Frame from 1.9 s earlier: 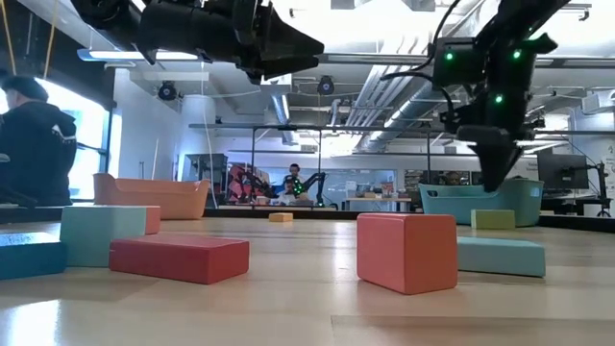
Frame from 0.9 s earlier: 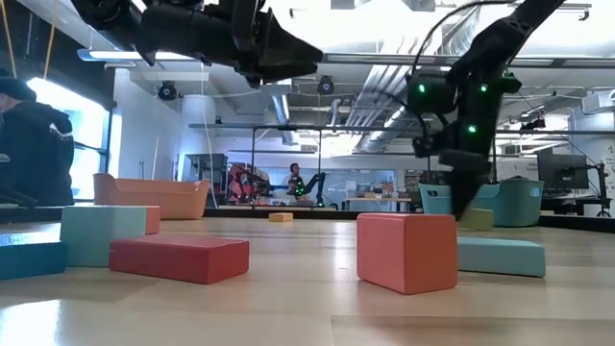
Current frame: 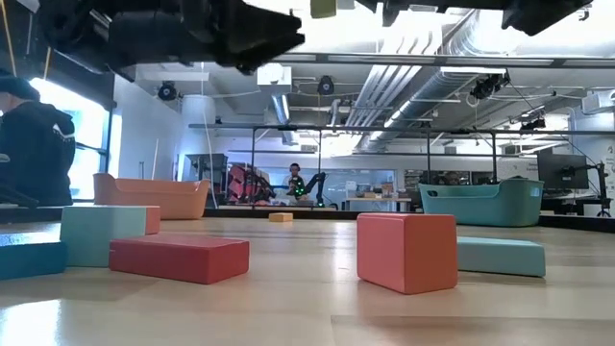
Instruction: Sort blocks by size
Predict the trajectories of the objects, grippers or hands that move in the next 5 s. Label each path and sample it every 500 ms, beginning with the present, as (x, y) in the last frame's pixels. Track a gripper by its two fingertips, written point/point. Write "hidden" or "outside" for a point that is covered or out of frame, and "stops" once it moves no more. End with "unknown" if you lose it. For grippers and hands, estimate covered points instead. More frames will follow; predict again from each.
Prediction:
olive green block: (323, 4) (321, 1) (284, 43) (247, 84) (203, 129) hidden hidden hidden hidden hidden hidden
robot's left gripper: (305, 39)/(302, 26) (338, 31)/(341, 18) (340, 26)/(343, 17) (330, 67)/(331, 67) (199, 142)/(200, 143) (157, 183)/(160, 185) (150, 185)/(157, 191) (180, 138)/(192, 139) (250, 102)/(257, 92) (253, 52)/(262, 51) outside
robot's right gripper: outside outside outside outside/(332, 4) (362, 16)/(367, 34) (352, 64)/(358, 74) (353, 65)/(358, 75) (352, 65)/(358, 76) (333, 94)/(343, 102) (303, 83)/(309, 94) (301, 61)/(298, 73)

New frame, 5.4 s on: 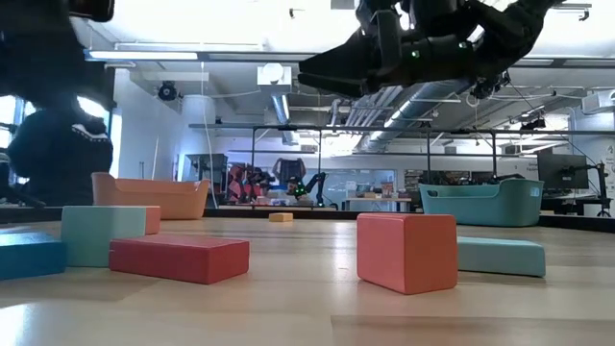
thick mint green block: (103, 235) (103, 235) (103, 235) (110, 235) (118, 235) (205, 178) (288, 100) (303, 101) (302, 121) (311, 107) (321, 92)
robot's left gripper: (86, 117)/(92, 85) (118, 173)/(105, 157) (121, 188)/(53, 184) (148, 194)/(92, 190) (142, 253)/(89, 264) (191, 211)/(183, 215) (319, 107)/(317, 99) (316, 82)/(311, 69) (311, 139)/(313, 129) (335, 104)/(338, 92) (337, 100)/(340, 87)
robot's right gripper: (301, 66)/(299, 77) (334, 53)/(331, 64) (427, 1)/(411, 18) (401, 19)/(390, 33) (393, 42)/(384, 55) (359, 90)/(353, 90) (379, 120)/(354, 87) (349, 37)/(331, 19) (358, 102)/(334, 79) (354, 110)/(331, 74) (345, 96)/(327, 65)

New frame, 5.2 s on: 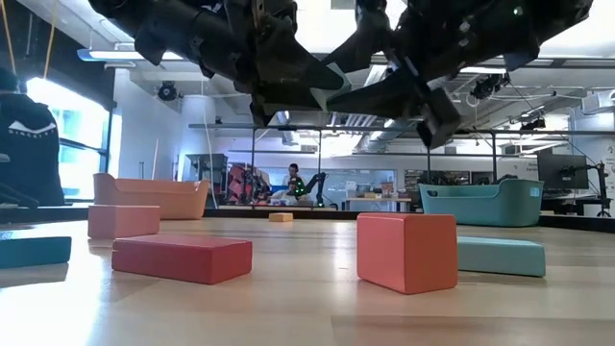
thick mint green block: (325, 86) (399, 86) hidden hidden hidden hidden hidden hidden hidden hidden hidden
flat dark red block: (182, 259) (182, 259) (182, 259) (182, 259) (182, 259) (182, 259) (182, 259) (182, 258) (183, 258) (184, 257) (186, 228)
robot's left gripper: (336, 102)/(339, 90) (338, 102)/(342, 82) (337, 104)/(342, 88) (338, 101)/(341, 90) (338, 102)/(342, 89) (342, 92)/(347, 76) (343, 75)/(345, 56) (269, 43)/(277, 35) (212, 134)/(178, 132) (220, 277)/(171, 297) (205, 293)/(184, 298)
robot's right gripper: (329, 105)/(315, 76) (347, 106)/(339, 91) outside/(590, 82) outside outside (573, 18)/(535, 68) (396, 70)/(403, 92) (363, 84)/(372, 104) (352, 78)/(359, 96) (350, 76)/(355, 99) (355, 61)/(355, 93)

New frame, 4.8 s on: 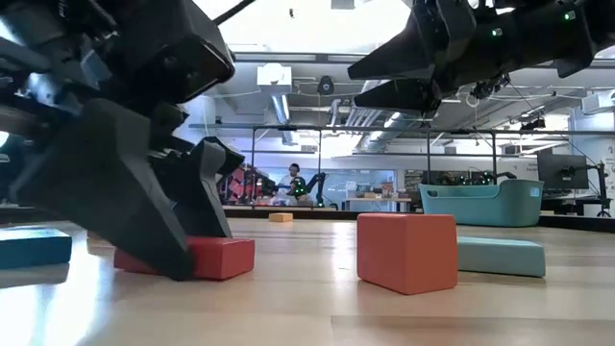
flat dark red block: (184, 257) (187, 185) (189, 127) hidden hidden hidden hidden hidden hidden hidden hidden
robot's left gripper: (219, 296)/(185, 310) (241, 166)/(238, 168) (182, 142)/(189, 144) (157, 177)/(166, 183) (171, 145)/(183, 146) (249, 76)/(252, 58) outside (216, 24)/outside (130, 111)/(134, 106) (99, 154)/(115, 150) (101, 202)/(129, 207)
robot's right gripper: (350, 74)/(355, 101) (366, 42)/(362, 79) (366, 59)/(363, 95) (365, 62)/(363, 97) (366, 68)/(366, 103) (366, 69)/(365, 103) outside/(391, 34) (394, 26)/(394, 59) (389, 51)/(397, 73) stops

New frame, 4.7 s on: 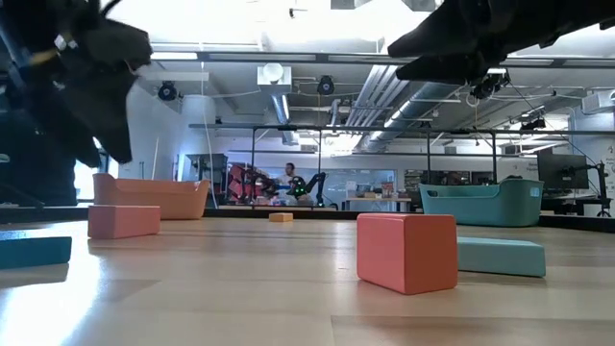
salmon rectangular block: (124, 221) (143, 211) (250, 161) (309, 82) (312, 82) (319, 86) (422, 149) (465, 175) (473, 196) (471, 198) (460, 198)
robot's left gripper: (100, 165)/(126, 161) (98, 225)/(118, 236) (232, 184)/(236, 182) (302, 102)/(308, 89) (303, 104)/(310, 89) (306, 103)/(314, 86) (274, 137)/(287, 129) (267, 135)/(279, 129) stops
robot's right gripper: (389, 52)/(396, 74) (390, 54)/(397, 76) (410, 51)/(386, 68) (370, 52)/(342, 21) (332, 107)/(303, 60) (331, 104)/(322, 87) (437, 150)/(434, 143) (469, 174)/(477, 170) (461, 178)/(472, 172) (470, 185)/(481, 182) (443, 181)/(449, 177)

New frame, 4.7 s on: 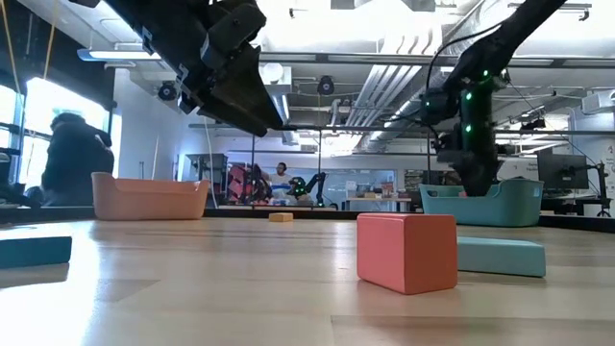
salmon rectangular block: (468, 198) (455, 198) stops
thick coral red block: (406, 253) (406, 253) (406, 253) (406, 253) (406, 253) (406, 253) (406, 253) (406, 253) (406, 253) (413, 253) (425, 253)
robot's left gripper: (266, 134)/(279, 127) (266, 133)/(280, 126) (263, 115)/(273, 111) (289, 87)/(299, 81) (204, 65)/(186, 57) (12, 128)/outside (98, 154)/(17, 142) (325, 71)/(305, 48) (433, 32)/(423, 3) (401, 123)/(400, 107) (427, 240)/(395, 268)
robot's right gripper: (472, 197)/(482, 194) (437, 165)/(441, 162) (429, 133)/(424, 138) (427, 65)/(415, 73) (388, 77)/(374, 93) (389, 88)/(376, 104) (389, 89)/(376, 105) outside/(401, 7) outside outside outside

